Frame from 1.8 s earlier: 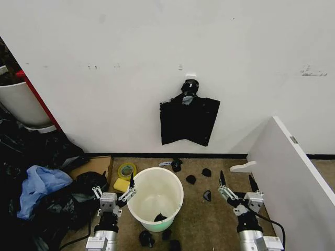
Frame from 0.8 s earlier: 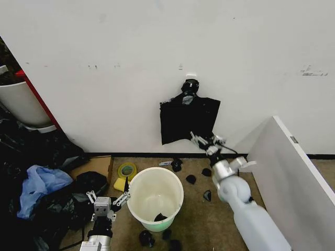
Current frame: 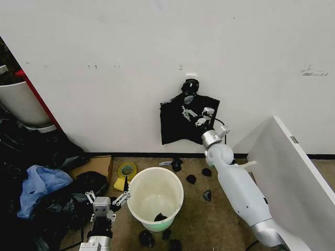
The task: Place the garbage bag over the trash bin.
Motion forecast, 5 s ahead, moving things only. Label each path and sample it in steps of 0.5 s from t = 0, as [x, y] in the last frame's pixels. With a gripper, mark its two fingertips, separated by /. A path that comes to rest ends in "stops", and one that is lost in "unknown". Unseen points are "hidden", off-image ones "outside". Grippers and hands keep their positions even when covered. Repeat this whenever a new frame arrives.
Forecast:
black garbage bag: [189, 117] [189, 118] [187, 118] [188, 125] [191, 133] [192, 138] [191, 141] [190, 136] [189, 128] stops
robot's left gripper: [100, 178]/[126, 178] [101, 177]/[127, 178] [101, 177]/[127, 178] [103, 177]/[128, 177] [104, 175]/[129, 176] [105, 174]/[130, 175] [105, 174]/[129, 175] [107, 173]/[132, 175] [144, 139]/[165, 150] [174, 131]/[192, 140] [179, 135]/[192, 140]
robot's right gripper: [195, 103]/[182, 102] [192, 101]/[186, 100] [187, 102]/[187, 102] [187, 132]/[187, 132] [192, 156]/[192, 157] [195, 175]/[195, 175] [193, 182]/[193, 182] [194, 182]/[194, 182] [194, 161]/[194, 161] [197, 160]/[197, 160] [198, 159]/[198, 159]

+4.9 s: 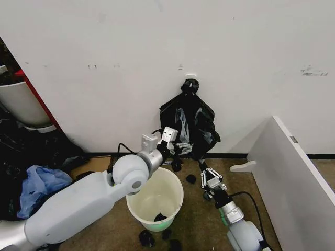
black garbage bag: [190, 128] [188, 128] [187, 129] [185, 129] [183, 130] [182, 130] [179, 132] [175, 137] [168, 140] [161, 143] [163, 142]
robot's left gripper: [178, 135]/[193, 140] [184, 136]/[188, 138] [178, 129]/[178, 129] [174, 132]/[174, 132] [172, 135]/[172, 135] [168, 136]/[168, 136] [165, 136]/[165, 136] [154, 141]/[154, 141] [155, 162]/[155, 162] [128, 139]/[129, 139] [130, 128]/[130, 128]
robot's right gripper: [198, 159]/[198, 159] [198, 159]/[198, 159] [200, 156]/[196, 158] [216, 146]/[199, 153] [199, 132]/[182, 145] [192, 132]/[185, 137] [192, 134]/[192, 134] [187, 133]/[187, 133] [181, 148]/[181, 148] [177, 143]/[177, 143] [181, 151]/[181, 151]

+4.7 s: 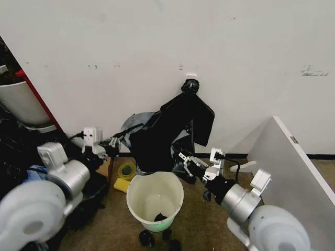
black garbage bag: [159, 144] [165, 140] [165, 161] [163, 179] [158, 178] [155, 187] [153, 197] [151, 206] [150, 205] [151, 207] [152, 207]
robot's left gripper: [125, 133]/[125, 133] [134, 115]/[134, 115] [136, 135]/[136, 135] [141, 164]/[142, 164] [129, 157]/[129, 157] [125, 178]/[125, 178] [121, 202]/[121, 202] [116, 212]/[116, 212] [115, 205]/[115, 205] [101, 211]/[111, 209] [102, 212]/[122, 207]
robot's right gripper: [175, 149]/[175, 149] [190, 137]/[189, 137] [184, 152]/[183, 152] [178, 161]/[178, 161] [176, 167]/[176, 167] [176, 189]/[176, 189] [181, 212]/[180, 212] [179, 229]/[179, 229] [180, 221]/[179, 221] [190, 220]/[180, 226] [199, 215]/[180, 228]

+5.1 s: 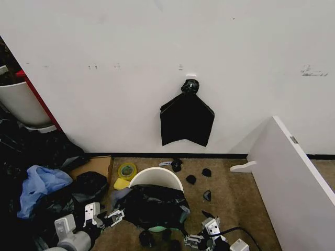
black garbage bag: [152, 207] [152, 207] [151, 207] [151, 207] [153, 205] [159, 196] [165, 187] [168, 186] [172, 185] [174, 183] [175, 183]
white plastic trash bin: [155, 199] [155, 199] [155, 199] [155, 199] [157, 197] [164, 188] [171, 179] [176, 182] [181, 184] stops
robot's left gripper: [107, 213]/[126, 207] [107, 204]/[126, 200] [107, 206]/[130, 209] [102, 208]/[126, 209] [105, 199]/[129, 201] [107, 196]/[131, 198] [109, 189]/[132, 191] [122, 182]/[143, 184] [122, 181]/[143, 182] [123, 174]/[143, 175] [149, 184]/[166, 183]
robot's right gripper: [199, 213]/[180, 226] [196, 196]/[177, 205] [185, 172]/[170, 179] [176, 171]/[164, 181] [171, 172]/[164, 178] [167, 175]/[166, 176] [186, 162]/[186, 162] [206, 174]/[205, 174] [203, 182]/[203, 182] [217, 182]/[207, 178] [222, 176]/[202, 172]

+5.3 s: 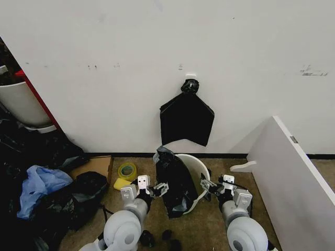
black garbage bag: [175, 183] [175, 183] [175, 183] [174, 181] [171, 178] [169, 179] [169, 182] [168, 184] [169, 181] [173, 174] [174, 172]
white plastic trash bin: [183, 184] [183, 184] [183, 184] [182, 182] [180, 178] [179, 179] [178, 181] [177, 184] [177, 184] [176, 182] [174, 179]
robot's left gripper: [151, 183]/[166, 180] [154, 177]/[170, 174] [155, 181]/[167, 178] [161, 180]/[163, 179] [158, 175]/[158, 175] [151, 174]/[152, 174] [152, 178]/[152, 178] [153, 179]/[153, 179] [152, 179]/[152, 179] [151, 173]/[151, 173] [149, 165]/[149, 165]
robot's right gripper: [222, 178]/[202, 174] [221, 178]/[202, 175] [220, 178]/[201, 175] [218, 179]/[199, 176] [226, 169]/[205, 167] [203, 155]/[181, 163] [183, 160]/[166, 166] [180, 164]/[174, 166] [185, 159]/[185, 159] [199, 151]/[199, 151] [213, 163]/[213, 163]

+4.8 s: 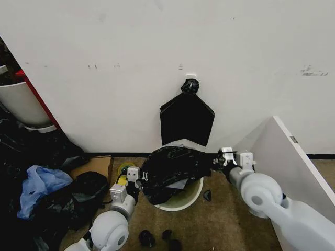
white plastic trash bin: [174, 179] [176, 178] [174, 177] [173, 174] [174, 175] [173, 174] [171, 171] stops
robot's right gripper: [210, 156]/[210, 156] [209, 166]/[209, 166] [221, 153]/[212, 153] [218, 174]/[198, 170] [191, 182]/[176, 177] [187, 182]/[180, 180] [185, 182]/[185, 182] [204, 203]/[203, 203] [198, 183]/[194, 182] [194, 190]/[184, 187] [187, 191]/[186, 190]

